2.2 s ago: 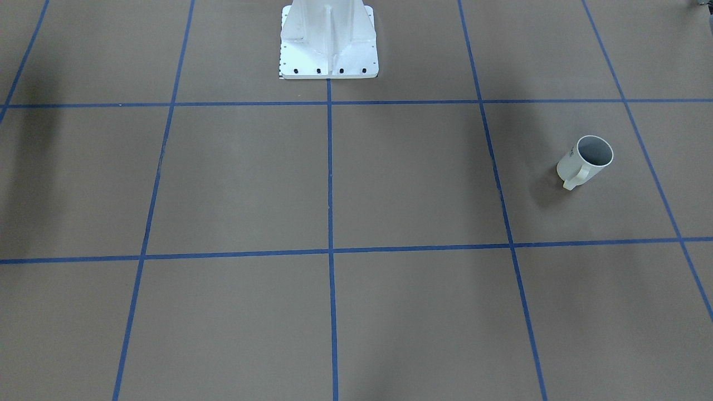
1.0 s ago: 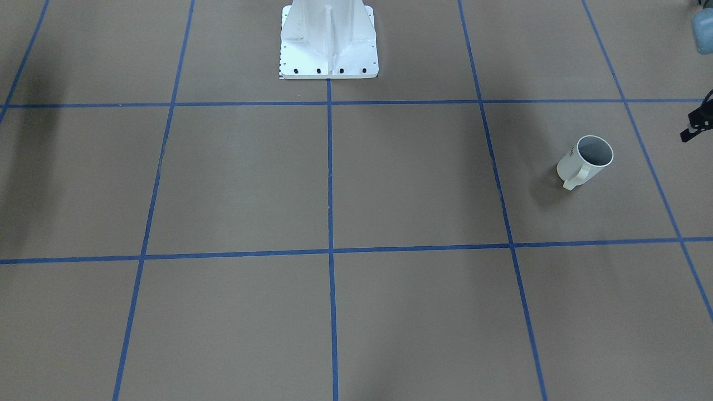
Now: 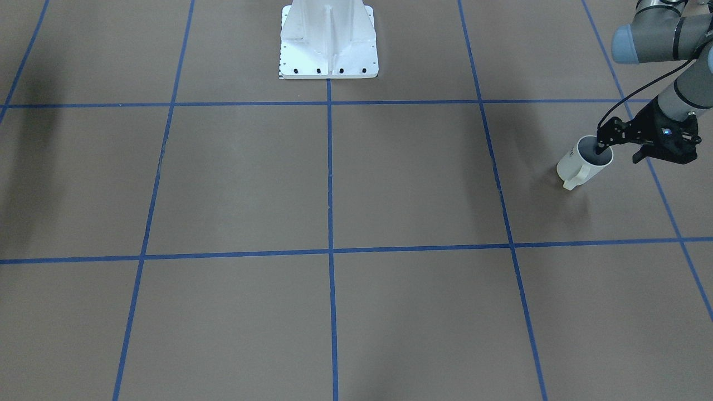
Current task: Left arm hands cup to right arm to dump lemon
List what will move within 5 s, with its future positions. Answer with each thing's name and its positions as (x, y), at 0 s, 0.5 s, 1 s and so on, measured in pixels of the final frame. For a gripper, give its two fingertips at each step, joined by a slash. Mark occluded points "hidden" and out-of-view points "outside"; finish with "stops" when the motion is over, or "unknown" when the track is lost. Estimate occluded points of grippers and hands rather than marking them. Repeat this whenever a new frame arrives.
white mug: (585, 162) (572, 162) (559, 162) (517, 178) (465, 190) (402, 207) (338, 226) (301, 234) (299, 230) (297, 226) (294, 219)
yellow-green lemon: hidden hidden hidden hidden hidden hidden hidden (304, 235) (303, 231) (301, 227) (297, 219)
robot's left gripper: (634, 162)/(597, 153) (614, 161)/(596, 159) (586, 157)/(584, 157) (544, 172)/(543, 172) (448, 187)/(447, 188) (372, 202)/(371, 203) (325, 215)/(324, 216) (319, 218)/(317, 219) (317, 215)/(316, 216) (313, 207)/(311, 208) (309, 200)/(308, 200)
robot's right gripper: outside outside outside outside (51, 170)/(6, 189) (157, 188)/(116, 203) (247, 182)/(205, 197) (301, 173)/(259, 185) (307, 184)/(265, 194) (311, 189)/(268, 197) (310, 189)/(267, 198)

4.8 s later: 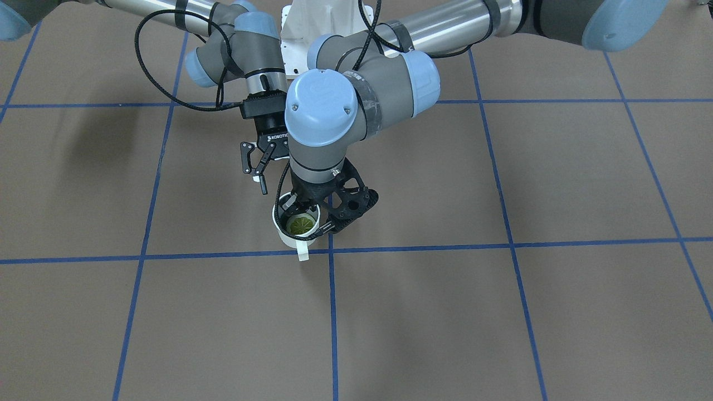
white mug: (296, 224) (291, 212) (288, 205) (286, 200) (285, 197) (284, 196) (283, 195) (282, 194) (274, 194) hidden hidden
yellow-green lemon: (300, 225) (295, 212) (291, 205) (288, 200) (287, 197) (286, 196) (285, 194) (284, 193) (278, 194) hidden hidden
robot's left gripper: (311, 204)/(309, 205) (307, 195)/(305, 196) (302, 187)/(301, 187) (300, 182)/(298, 183) (299, 181)/(297, 182) (298, 179)/(296, 180) (296, 176)/(294, 177) (297, 173)/(291, 177) (307, 156)/(270, 176) (325, 155)/(279, 179) (340, 167)/(295, 190)
robot's right gripper: (311, 189)/(268, 197) (309, 191)/(265, 199) (308, 192)/(265, 200) (308, 193)/(264, 200) (307, 194)/(264, 202) (307, 196)/(265, 203) (304, 199)/(264, 206) (303, 201)/(265, 207) (303, 200)/(264, 207) (258, 202)/(218, 212) (124, 198)/(78, 207)

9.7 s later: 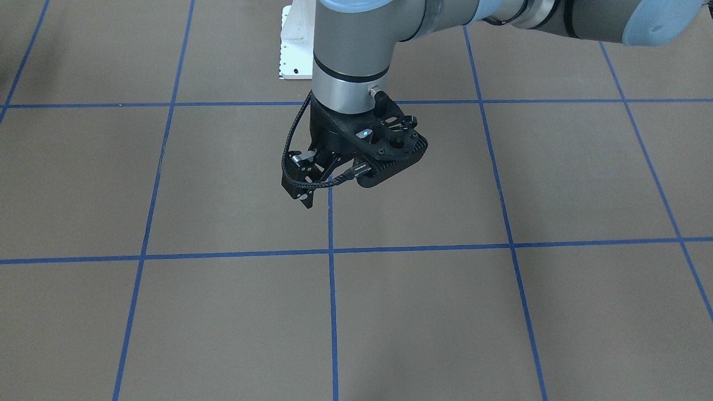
white mug: hidden hidden hidden hidden hidden hidden (250, 232) (266, 218) (274, 215) (282, 212) (283, 210)
robot's left gripper: (356, 176)/(307, 201) (355, 176)/(307, 201) (356, 177)/(308, 201) (359, 180)/(312, 205) (351, 181)/(304, 204) (340, 187)/(295, 211) (329, 197)/(283, 223) (330, 199)/(287, 225) (324, 185)/(286, 207) (312, 174)/(278, 191) (309, 172)/(278, 188)
robot's right gripper: outside outside outside outside (26, 276)/(37, 278) (192, 277)/(171, 280) (274, 242)/(237, 246) (293, 224)/(253, 229) (297, 219)/(256, 224) (306, 219)/(264, 223) (307, 217)/(265, 222)

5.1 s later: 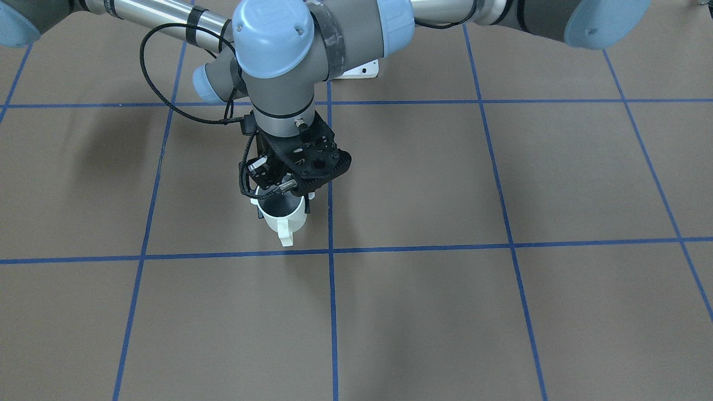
white mug: (283, 209) (282, 208) (282, 206) (282, 206) (282, 205) (289, 198) (297, 190) (379, 188) (491, 188) (537, 179) (566, 168)
robot's left gripper: (308, 172)/(278, 188) (308, 174)/(281, 188) (308, 175)/(282, 188) (304, 177)/(286, 186) (295, 181)/(293, 182) (292, 178)/(290, 179) (305, 168)/(303, 168) (413, 154)/(411, 154) (515, 174)/(514, 174) (589, 174)/(587, 174) (598, 159)/(597, 159)
robot's right gripper: (307, 217)/(265, 221) (306, 215)/(264, 220) (306, 213)/(264, 218) (307, 211)/(265, 217) (307, 211)/(265, 217) (309, 204)/(264, 210) (303, 205)/(260, 211) (256, 231)/(209, 241) (162, 247)/(107, 262) (25, 250)/outside outside

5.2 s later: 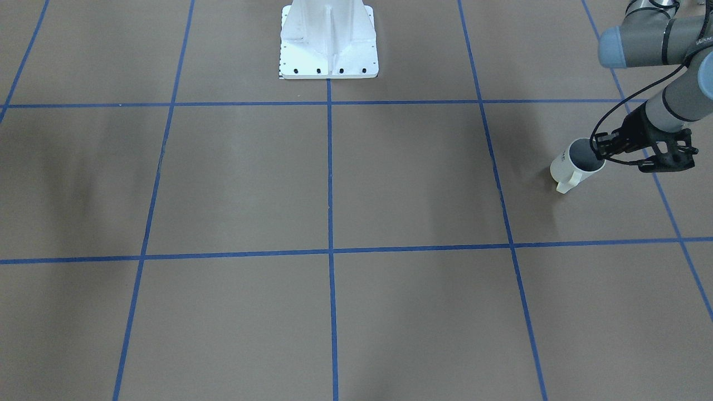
robot's left gripper: (600, 159)/(599, 159) (648, 163)/(620, 163) (712, 160)/(673, 160) outside outside outside outside outside outside outside outside

